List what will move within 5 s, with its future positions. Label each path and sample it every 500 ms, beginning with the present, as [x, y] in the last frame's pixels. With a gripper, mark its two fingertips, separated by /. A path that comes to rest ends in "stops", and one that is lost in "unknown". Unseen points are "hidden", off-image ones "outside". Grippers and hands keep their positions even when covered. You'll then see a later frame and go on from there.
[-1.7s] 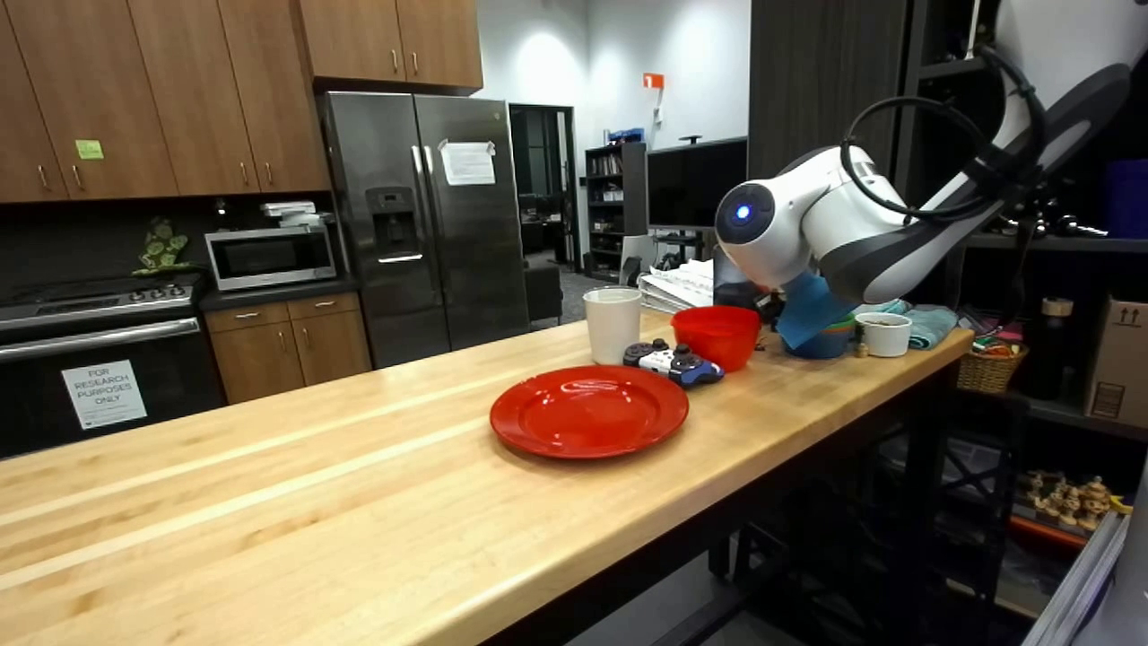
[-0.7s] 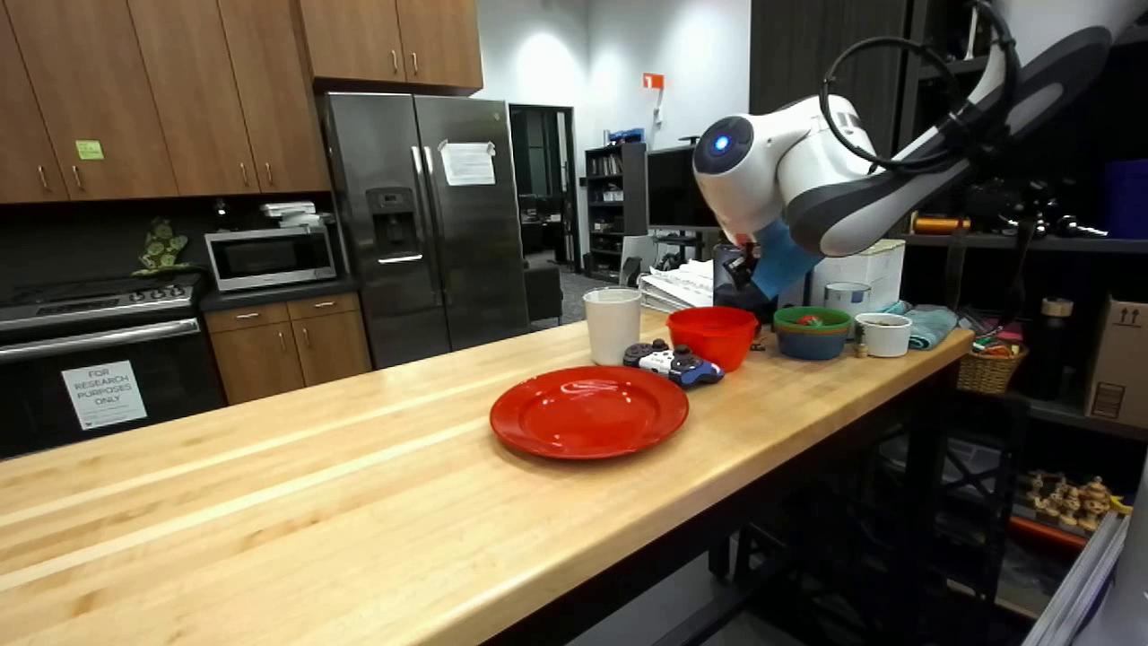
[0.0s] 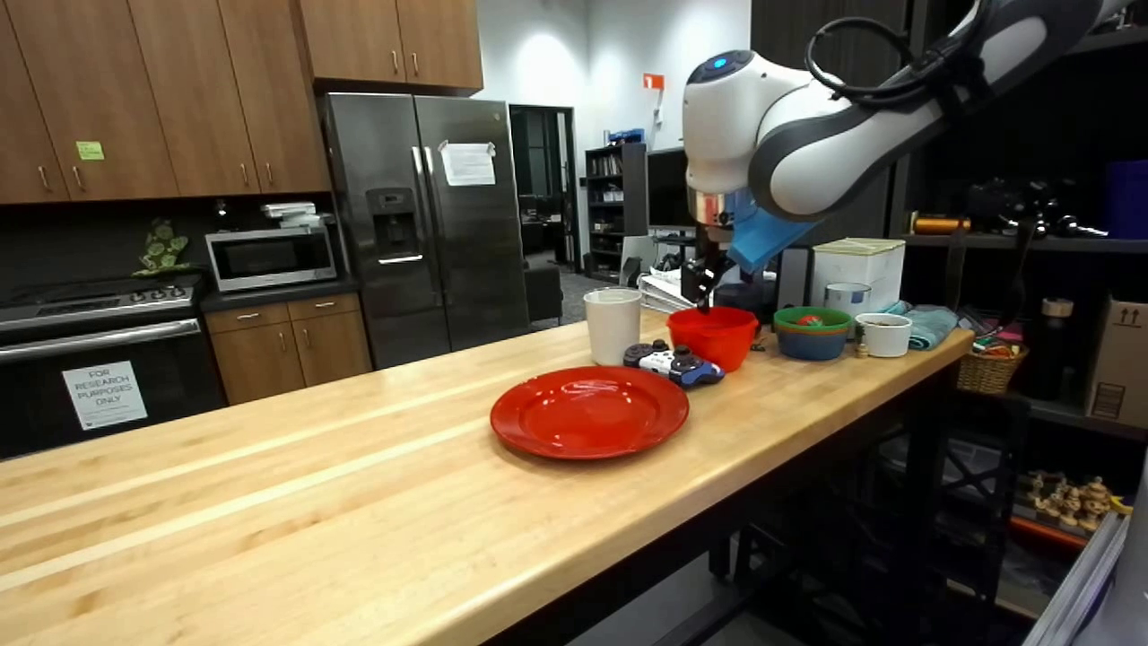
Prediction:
gripper: [744, 281]/[705, 310] [732, 295]/[697, 322] [725, 299]/[691, 326] [723, 302]/[690, 330] [722, 302]/[690, 330] [722, 302]/[690, 330] [724, 298]/[692, 327] [730, 262]/[699, 292] [759, 242]/[726, 274] [795, 237]/[757, 270] [796, 240]/[757, 272]

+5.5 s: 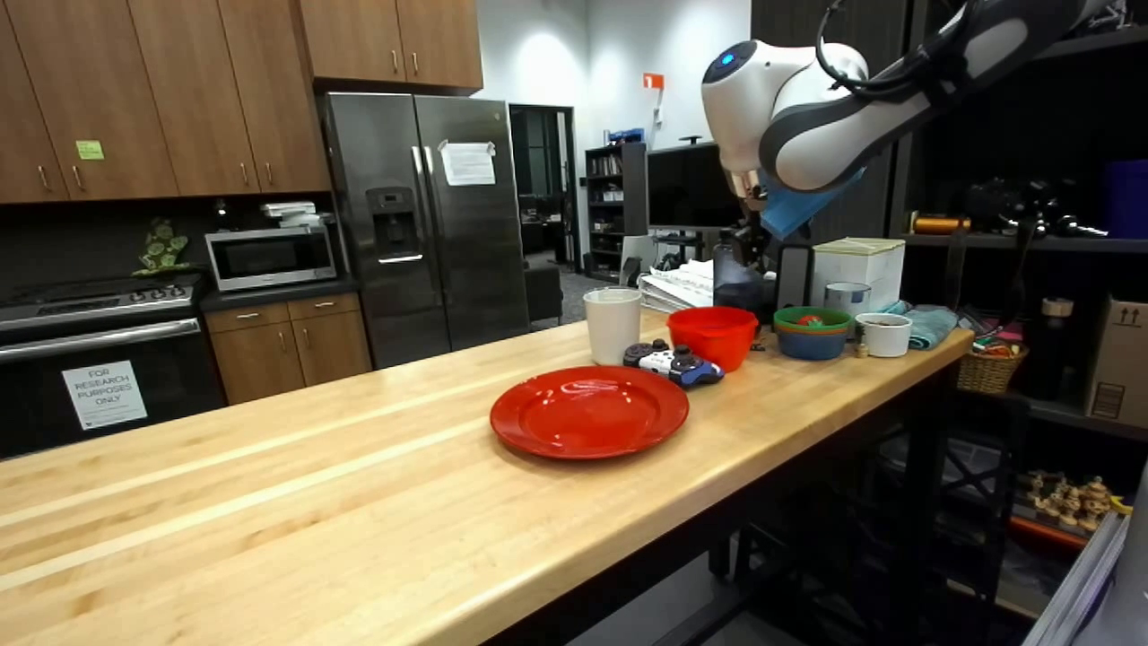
gripper: [803, 237]/[763, 269] [856, 234]/[814, 271] [856, 256]/[807, 288] [856, 259]/[805, 289] [857, 272]/[806, 299] [841, 281]/[789, 304] [833, 291]/[782, 312] [825, 302]/[796, 314] [834, 296]/[788, 314] stops

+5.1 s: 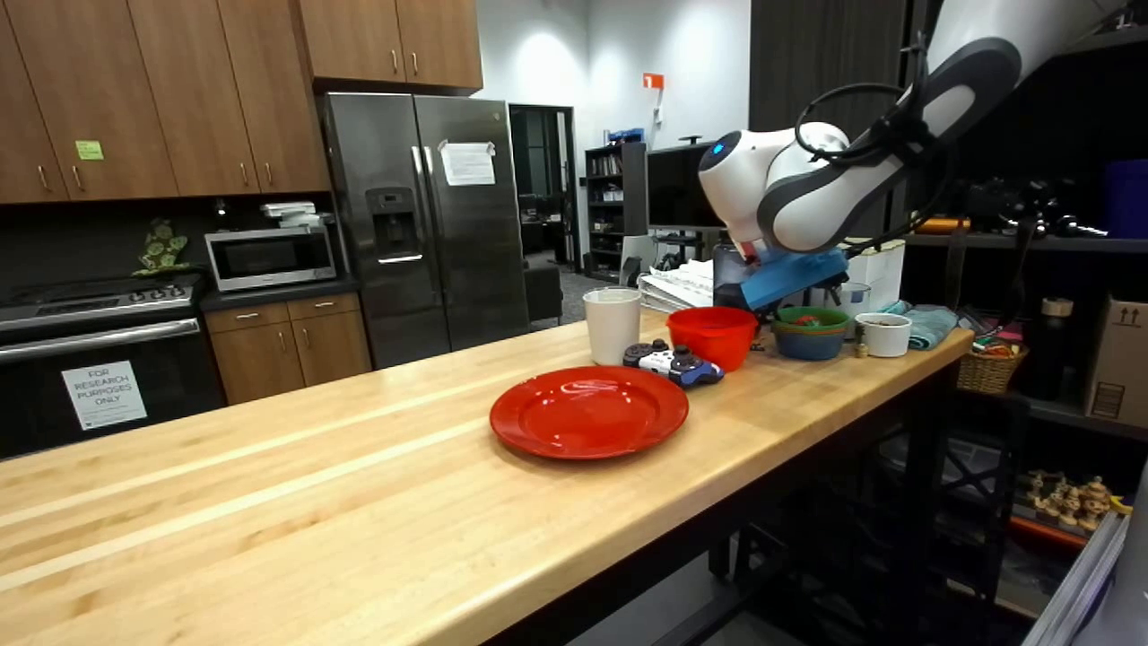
red toy strawberry: [805, 323] [799, 323] [793, 323] [793, 325] [793, 325] [793, 325] [791, 325] [788, 325] [785, 326] [781, 326] [775, 324]
stack of colorful bowls: [811, 334] [805, 334] [800, 334] [798, 336] [798, 336] [798, 336] [797, 336] [793, 336] [789, 337] stops
gripper: [834, 302]/[784, 322] [828, 304]/[778, 323] [821, 307]/[771, 324] [814, 304]/[774, 316] [801, 294]/[774, 302] [830, 289]/[779, 309] [836, 302]/[784, 327] [835, 302]/[783, 326] [815, 305]/[763, 322] [812, 313]/[759, 326] [806, 321]/[754, 333]

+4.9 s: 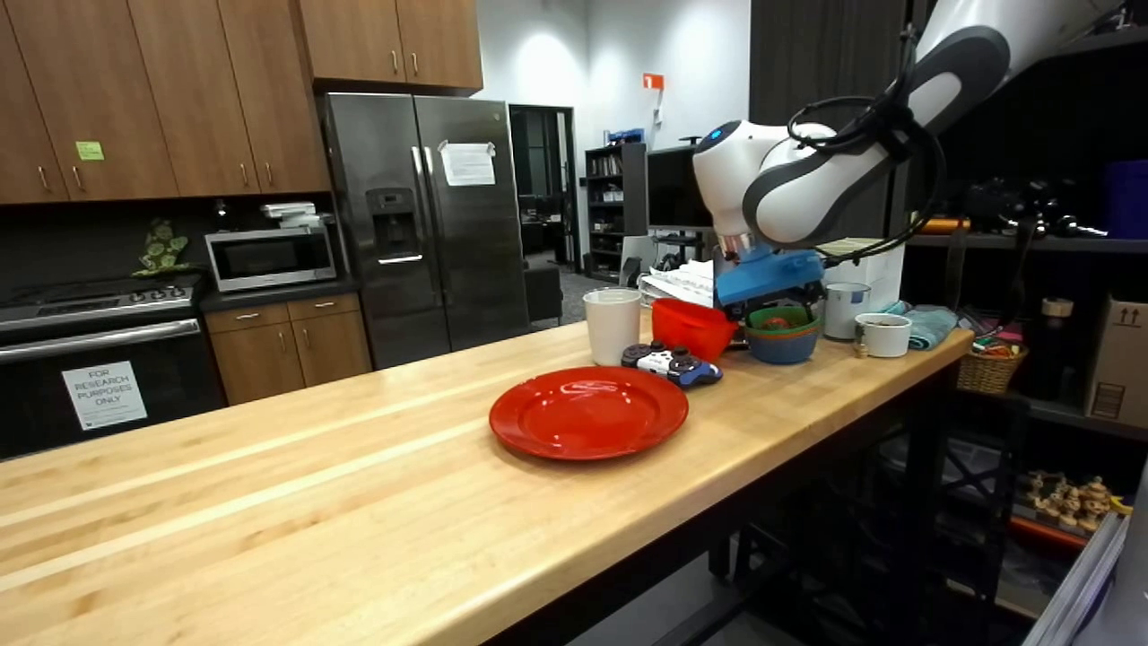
red toy strawberry: [775, 325] [777, 323] [779, 318] [781, 295] [768, 272] [754, 250] [736, 244] [725, 247] [746, 250] [767, 251] [777, 257]
gripper: [808, 319]/[755, 332] [799, 334]/[767, 341] [799, 332]/[771, 338] [799, 297]/[772, 303] [787, 261]/[761, 269] [771, 243]/[745, 251] [744, 256]/[721, 264] [726, 259]/[706, 266] [749, 261]/[730, 272] [801, 255]/[780, 269] [783, 265]/[762, 278]

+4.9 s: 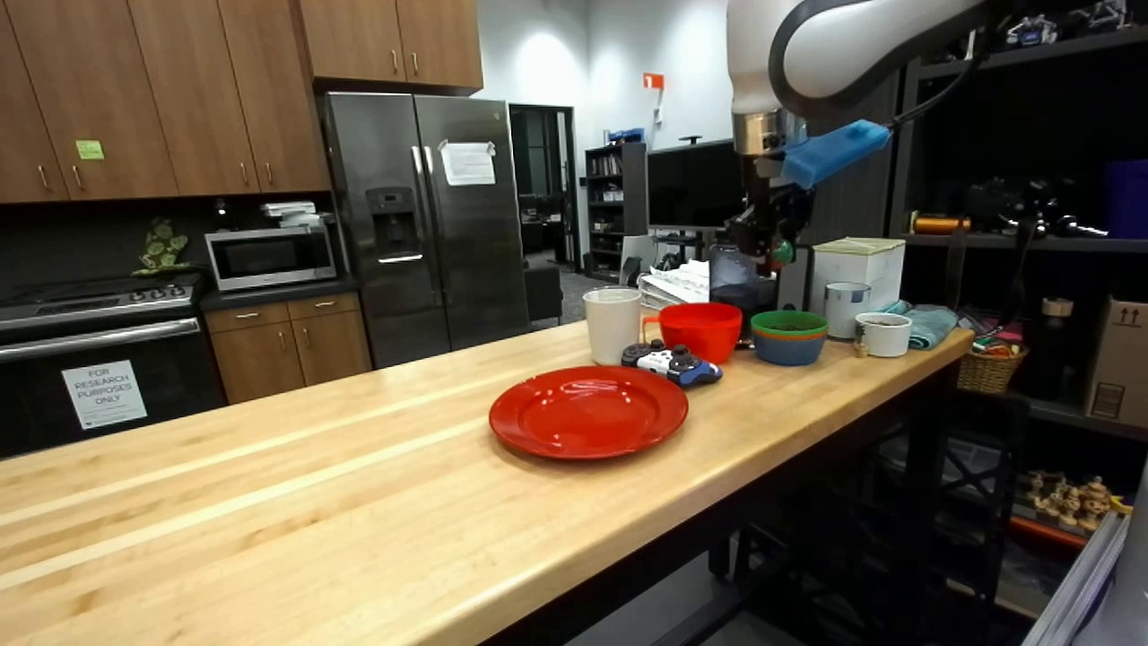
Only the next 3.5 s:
red toy strawberry: [778, 251] [770, 292] [771, 332] [771, 344] [774, 356] [775, 365] stops
gripper: [788, 261]/[766, 275] [776, 303]/[757, 318] [779, 338]/[760, 354] [778, 347]/[758, 363] [783, 360]/[764, 377] [782, 366]/[763, 383] [773, 322]/[740, 351] [765, 286]/[729, 316]

